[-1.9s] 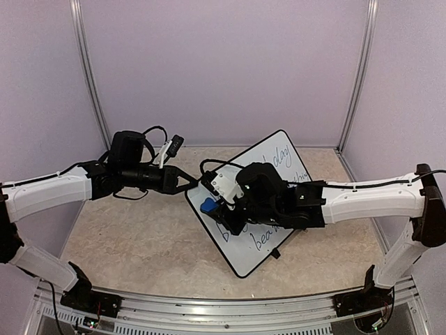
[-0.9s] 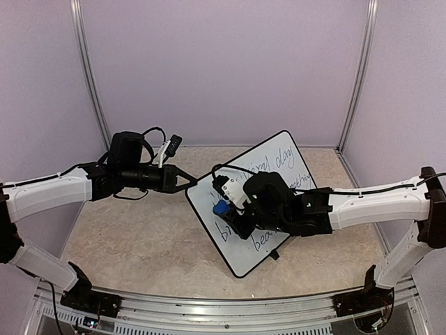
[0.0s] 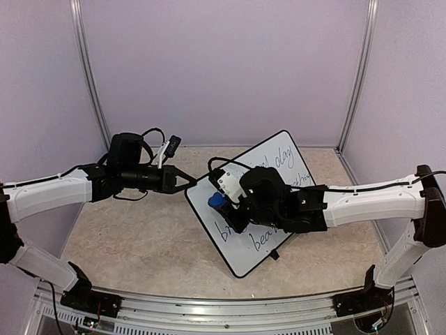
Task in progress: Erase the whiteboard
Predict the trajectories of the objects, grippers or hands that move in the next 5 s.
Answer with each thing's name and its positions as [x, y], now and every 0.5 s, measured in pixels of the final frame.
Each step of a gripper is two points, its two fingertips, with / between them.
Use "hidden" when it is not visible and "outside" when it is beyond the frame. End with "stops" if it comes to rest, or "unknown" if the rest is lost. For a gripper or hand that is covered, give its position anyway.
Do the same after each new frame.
blue eraser: [219, 203] [221, 202] [222, 198] [223, 193] [224, 189] [236, 202] [230, 185] [236, 204] [235, 202] [239, 205] [236, 201]
robot's right gripper: [217, 207]/[224, 201] [220, 206]/[226, 200] [220, 198]/[226, 192] [228, 204]/[235, 198] [223, 194]/[230, 188] [237, 207]/[243, 202] [228, 187]/[235, 181] [235, 207]/[242, 201] [235, 209]/[242, 203] [243, 212]/[249, 207] [234, 205]/[241, 199]

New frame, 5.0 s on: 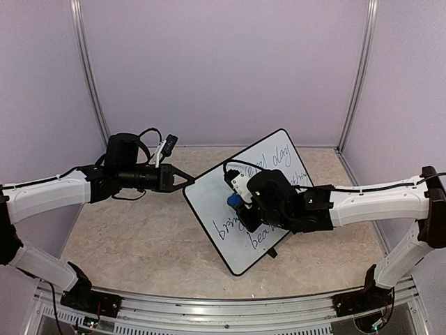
blue eraser: [236, 202] [229, 186] [250, 199] [261, 182] [261, 177] [247, 186] [240, 181] [240, 178] [240, 172] stops
robot's left gripper: [193, 180]/[194, 180] [193, 181]/[193, 181] [192, 179]/[197, 179] [201, 132]/[212, 131] [219, 160]/[229, 161] [222, 168]/[226, 168] stops
robot's right gripper: [236, 207]/[242, 201] [228, 191]/[235, 185] [249, 204]/[256, 198] [259, 186]/[266, 180] [259, 181]/[266, 176] [246, 191]/[252, 186] [233, 177]/[241, 171] [245, 195]/[252, 190] [238, 175]/[246, 170] [251, 194]/[258, 190] [237, 177]/[244, 172]

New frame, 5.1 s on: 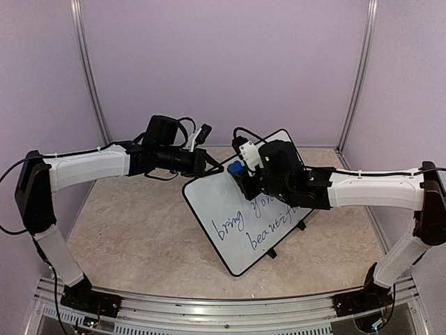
blue eraser: [237, 170] [249, 182] [251, 180] [251, 173] [250, 167] [252, 166] [254, 168] [261, 174] [264, 177] [260, 163] [263, 173]
robot's right gripper: [235, 175]/[242, 170] [256, 196]/[263, 192] [246, 174]/[254, 170] [255, 190]/[262, 186] [249, 172]/[256, 168] [256, 180]/[263, 176] [255, 180]/[263, 176] [254, 171]/[261, 167] [262, 183]/[269, 179] [257, 166]/[264, 162] [261, 180]/[267, 177]

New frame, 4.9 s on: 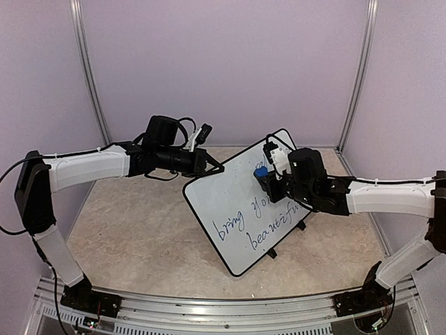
blue eraser: [263, 174] [261, 166] [262, 167] [267, 172] [268, 166] [272, 174] [269, 164] [272, 164] [272, 166] [271, 163] [276, 177]
robot's right gripper: [260, 179]/[267, 176] [261, 178]/[268, 175] [259, 169]/[266, 166] [267, 182]/[274, 179] [263, 164]/[270, 161] [272, 181]/[278, 178] [264, 165]/[272, 162] [268, 166]/[275, 164] [272, 174]/[279, 171] [265, 157]/[272, 155] [274, 184]/[281, 182]

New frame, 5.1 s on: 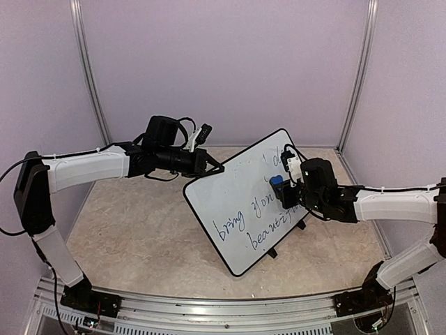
blue eraser: [278, 183] [276, 183] [274, 186] [272, 177] [268, 154] [275, 167] [273, 166] [268, 151] [276, 166] [280, 159] [282, 170]
robot's right gripper: [275, 187]/[281, 185] [265, 179]/[272, 176] [269, 189]/[276, 186] [270, 184]/[278, 181] [266, 157]/[274, 154] [272, 172]/[279, 169] [271, 170]/[278, 168] [264, 156]/[271, 153] [275, 174]/[282, 172] [279, 159]/[286, 157] [278, 174]/[284, 173]

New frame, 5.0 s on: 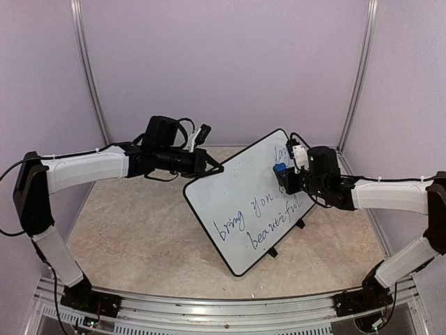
blue eraser: [282, 170] [280, 157] [280, 153] [281, 151] [281, 150] [288, 167] [283, 149] [283, 150] [289, 163] [285, 146] [289, 162]
robot's right gripper: [278, 174]/[284, 173] [277, 165]/[284, 163] [278, 164]/[285, 162] [282, 172]/[289, 171] [279, 153]/[285, 152] [286, 173]/[292, 172] [281, 151]/[287, 150] [279, 154]/[285, 153] [286, 169]/[292, 167] [282, 149]/[289, 148] [286, 168]/[293, 167]

